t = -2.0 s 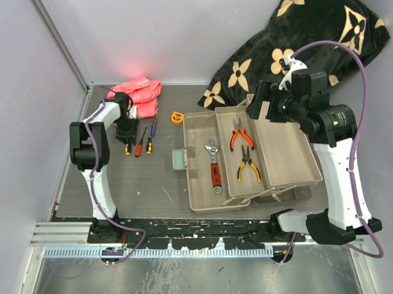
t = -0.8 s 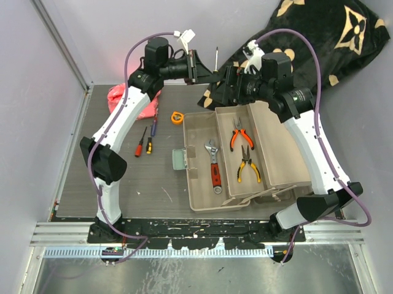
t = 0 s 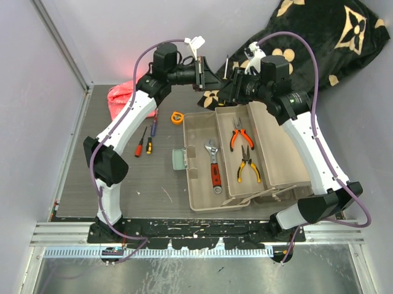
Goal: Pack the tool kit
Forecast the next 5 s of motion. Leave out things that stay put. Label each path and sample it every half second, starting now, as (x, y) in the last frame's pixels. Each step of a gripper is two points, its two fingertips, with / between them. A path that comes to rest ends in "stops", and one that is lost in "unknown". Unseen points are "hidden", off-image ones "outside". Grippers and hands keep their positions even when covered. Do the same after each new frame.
long black and yellow screwdriver: (224, 81) (225, 84) (280, 89) (288, 113) (289, 124) (289, 129) stops
red-handled screwdriver: (141, 143) (141, 143) (141, 143) (141, 143) (141, 143) (141, 143) (138, 142) (148, 119) (189, 95) (214, 91) (224, 92)
robot's left gripper: (227, 88)/(228, 87) (213, 82)/(221, 80) (148, 100)/(163, 97) (134, 133)/(151, 133) (128, 136)/(145, 137) (129, 142)/(141, 144) (135, 145)/(139, 146) (143, 132)/(144, 132) (187, 92)/(187, 91) (222, 99)/(223, 99) (222, 98)/(223, 98)
robot's right gripper: (218, 94)/(224, 94) (222, 96)/(227, 96) (274, 98)/(281, 99) (286, 123)/(292, 122) (288, 134)/(295, 133) (288, 137)/(295, 137) (280, 135)/(302, 134) (263, 107)/(286, 108) (223, 103)/(237, 103) (212, 104)/(224, 103) (214, 108)/(218, 108)

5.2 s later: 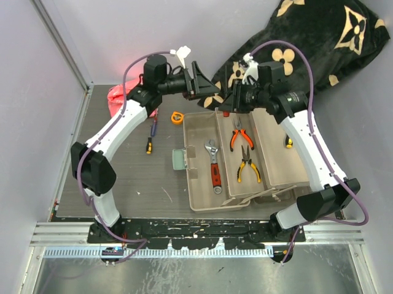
red-handled screwdriver: (226, 92) (269, 112) (281, 126) stops
short black and yellow screwdriver: (150, 141) (150, 141) (150, 141) (150, 141) (150, 141) (155, 122) (166, 102) (206, 94) (213, 88) (216, 88) (218, 91)
robot's left gripper: (211, 94)/(219, 89) (166, 113)/(179, 110) (150, 127)/(165, 128) (141, 133)/(156, 135) (139, 141)/(151, 143) (143, 146)/(145, 146) (171, 107)/(172, 107) (209, 101)/(210, 101) (218, 96)/(219, 96) (220, 99)/(221, 98) (218, 101)/(222, 97)
robot's right gripper: (221, 107)/(226, 107) (273, 126)/(280, 127) (279, 136)/(286, 136) (275, 137)/(290, 138) (275, 135)/(292, 136) (270, 132)/(287, 133) (233, 111)/(245, 111) (210, 113)/(220, 112) (208, 113)/(218, 112) (209, 112)/(218, 112) (212, 113)/(217, 112)

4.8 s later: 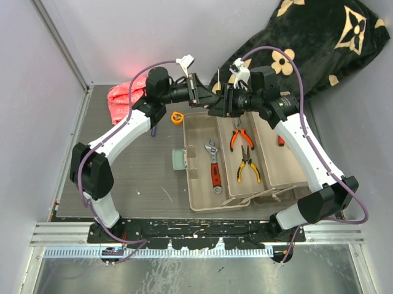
short black and yellow screwdriver: (218, 91) hidden (278, 122) (276, 126) (273, 130) (268, 131) stops
blue-handled screwdriver: (155, 123) (155, 123) (155, 123) (155, 123) (155, 123) (155, 123) (155, 123) (155, 123) (161, 114) (174, 100) (190, 88)
robot's left gripper: (222, 101)/(222, 100) (188, 90)/(197, 83) (170, 103)/(182, 97) (169, 105)/(181, 100) (169, 107)/(181, 102) (163, 107)/(178, 104) (148, 121)/(161, 122) (146, 124)/(157, 126) (157, 127)/(158, 127) (176, 72)/(177, 72) (199, 81)/(199, 81)
robot's right gripper: (210, 112)/(215, 112) (235, 105)/(242, 105) (273, 135)/(281, 135) (272, 138)/(279, 138) (269, 143)/(278, 144) (266, 136)/(282, 137) (272, 123)/(290, 126) (271, 123)/(289, 125) (270, 123)/(288, 126) (242, 112)/(255, 114) (208, 107)/(220, 107)

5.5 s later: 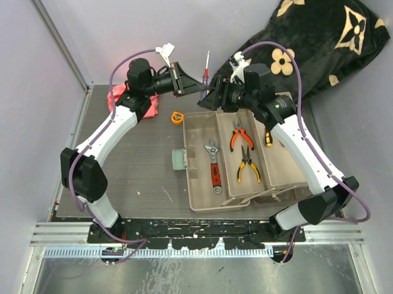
blue-handled screwdriver: (206, 77) (209, 78) (228, 78) hidden hidden (265, 114) (270, 109) (265, 116) (259, 124) stops
robot's left gripper: (206, 87)/(206, 87) (211, 91)/(211, 90) (193, 84)/(199, 79) (181, 87)/(188, 82) (180, 93)/(187, 88) (180, 95)/(187, 90) (180, 95)/(187, 91) (180, 95)/(187, 91) (176, 98)/(184, 93) (167, 99)/(180, 99) (165, 108)/(181, 114)
robot's right gripper: (201, 103)/(213, 104) (204, 101)/(207, 101) (213, 104)/(218, 104) (266, 116)/(272, 117) (260, 134)/(266, 135) (259, 135)/(264, 136) (262, 130)/(268, 131) (262, 136)/(267, 137) (259, 136)/(273, 139) (260, 118)/(276, 122) (259, 115)/(278, 120)

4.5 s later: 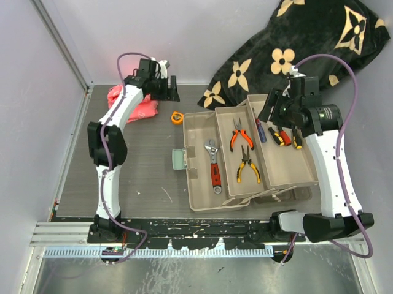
orange tape measure: (177, 118) (177, 118) (177, 118) (176, 118) (172, 115) (176, 79) (187, 75) (187, 74) (188, 73) (191, 77) (193, 78)
robot's left gripper: (166, 100)/(179, 100) (166, 108)/(182, 115) (168, 116)/(183, 124) (174, 116)/(184, 121) (163, 116)/(172, 119) (165, 71)/(172, 67) (186, 76)/(190, 68) (187, 79)/(190, 69) (189, 77)/(191, 67) (192, 84)/(194, 74) (192, 87)/(195, 71)
robot's right gripper: (260, 117)/(276, 121) (259, 115)/(278, 120) (258, 116)/(278, 121) (259, 116)/(278, 121) (259, 118)/(278, 123) (236, 109)/(253, 112) (198, 98)/(216, 97) (183, 93)/(200, 91) (183, 85)/(201, 84) (183, 83)/(198, 82) (190, 81)/(196, 81)

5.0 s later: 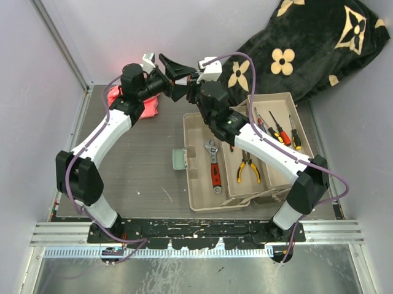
long black and yellow screwdriver: (295, 133) (295, 133) hidden hidden hidden hidden (295, 133) (294, 133) (283, 134) (265, 134) (255, 134)
red-handled screwdriver: (281, 129) (281, 129) hidden hidden (281, 129) (281, 129) (281, 129) (280, 129) (269, 130) (252, 130) (243, 130)
short black and yellow screwdriver: (271, 130) (271, 130) hidden (271, 130) (271, 130) (271, 130) (271, 130) (270, 131) (259, 131) (242, 131) (232, 130)
blue-handled screwdriver: (261, 126) (261, 126) hidden (261, 126) (261, 126) (261, 126) (261, 126) (260, 126) (250, 127) (232, 126) (223, 125)
orange tape measure: (193, 78) (228, 73) hidden hidden (265, 111) (266, 112) (268, 113) (267, 113) (257, 113) (240, 112) (232, 112)
beige cantilever toolbox: (248, 153) (248, 153) (248, 153) (248, 153) (248, 153) (248, 153) (248, 153) (247, 153) (236, 153) (216, 151) (206, 151)
red-handled adjustable wrench: (214, 166) (214, 166) (214, 166) (214, 166) (214, 166) (214, 166) (214, 166) (213, 166) (203, 165) (187, 163) (179, 162)
orange-handled pliers: (241, 135) (241, 135) (241, 135) (241, 135) (241, 135) (241, 135) (241, 135) (240, 135) (229, 134) (212, 133) (203, 132)
yellow-handled pliers: (247, 165) (247, 165) (247, 165) (247, 165) (247, 165) (247, 165) (247, 165) (246, 165) (235, 164) (216, 163) (205, 162)
robot's left gripper: (192, 87)/(195, 70) (173, 78)/(176, 61) (169, 83)/(174, 68) (168, 90)/(175, 76) (164, 103)/(175, 92) (168, 120)/(185, 116) (170, 131)/(185, 129) (182, 131)/(183, 131) (169, 129)/(170, 129) (153, 126)/(153, 126) (150, 126)/(150, 126)
robot's right gripper: (190, 81)/(196, 81) (217, 76)/(223, 76) (287, 99)/(293, 102) (272, 113)/(277, 116) (264, 107)/(268, 112) (260, 100)/(275, 113) (280, 82)/(298, 97) (285, 86)/(305, 102) (288, 89)/(309, 105) (287, 97)/(308, 112) (277, 122)/(295, 133)

